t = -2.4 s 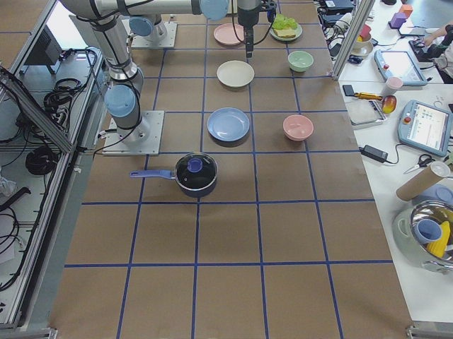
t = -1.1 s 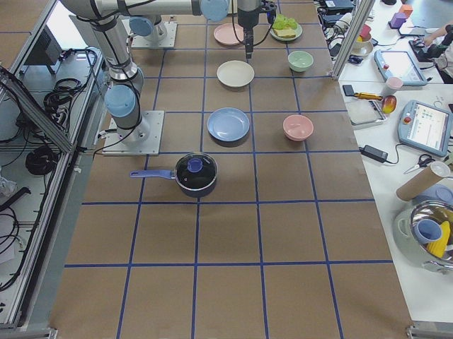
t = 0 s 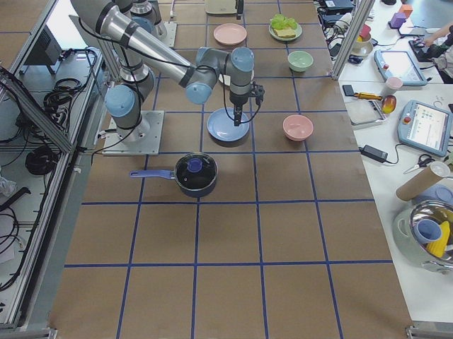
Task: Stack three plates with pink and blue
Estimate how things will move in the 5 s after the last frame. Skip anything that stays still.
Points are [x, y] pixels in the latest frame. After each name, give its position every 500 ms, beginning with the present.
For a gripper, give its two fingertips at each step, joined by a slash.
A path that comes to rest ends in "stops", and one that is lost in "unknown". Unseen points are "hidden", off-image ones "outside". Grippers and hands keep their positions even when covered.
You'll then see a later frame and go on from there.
pink plate: [230, 34] [230, 34] [230, 34] [230, 34] [230, 34] [230, 33] [230, 31] [234, 26] [239, 24] [247, 23] [250, 25]
robot's left gripper: [238, 11]/[239, 20] [238, 25]/[240, 32] [238, 33]/[240, 39] [235, 36]/[237, 42] [234, 37]/[236, 43] [235, 38]/[236, 41] [235, 40]/[236, 41] [236, 38]/[236, 38] [243, 30]/[243, 30] [249, 33]/[249, 34] [253, 37]/[253, 38]
robot's right gripper: [237, 111]/[237, 126] [234, 120]/[233, 137] [232, 127]/[231, 145] [231, 130]/[230, 146] [230, 133]/[230, 146] [230, 138]/[230, 144] [233, 141]/[233, 141] [237, 138]/[237, 139] stops

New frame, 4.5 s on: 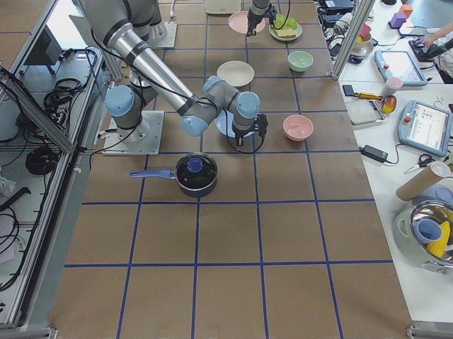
pink plate: [246, 23] [250, 25] [250, 35] [247, 49] [243, 59] [237, 65] [236, 67] stops
robot's left gripper: [249, 33]/[249, 34] [253, 37]/[253, 37] [253, 47]/[253, 48] [251, 62]/[251, 62] [249, 73]/[249, 73] [242, 78]/[242, 79] [239, 79]/[239, 80] [240, 82]/[240, 83] [241, 82]/[241, 83] [240, 81]/[240, 82] [242, 70]/[246, 84]

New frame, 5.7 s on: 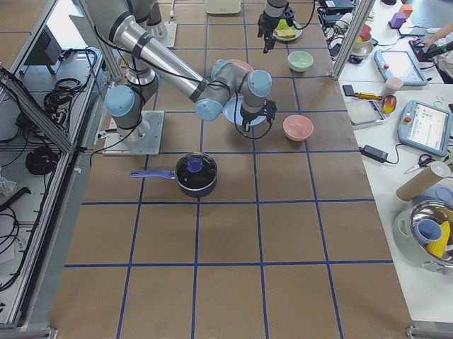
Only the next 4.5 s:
blue plate: [245, 109] [247, 91] [248, 73] [243, 71] [237, 68] stops
robot's left gripper: [259, 38]/[265, 53] [263, 13]/[267, 27] outside/[265, 8] outside outside outside outside/[247, 1] outside outside/[232, 1] outside
robot's right gripper: [244, 127]/[244, 128] [245, 107]/[245, 108] [243, 86]/[242, 87] [236, 73]/[236, 74] [232, 75]/[232, 76] [230, 76]/[230, 77] [241, 70]/[239, 79] [257, 68]/[257, 81] [253, 54]/[255, 68] [248, 42]/[250, 57]

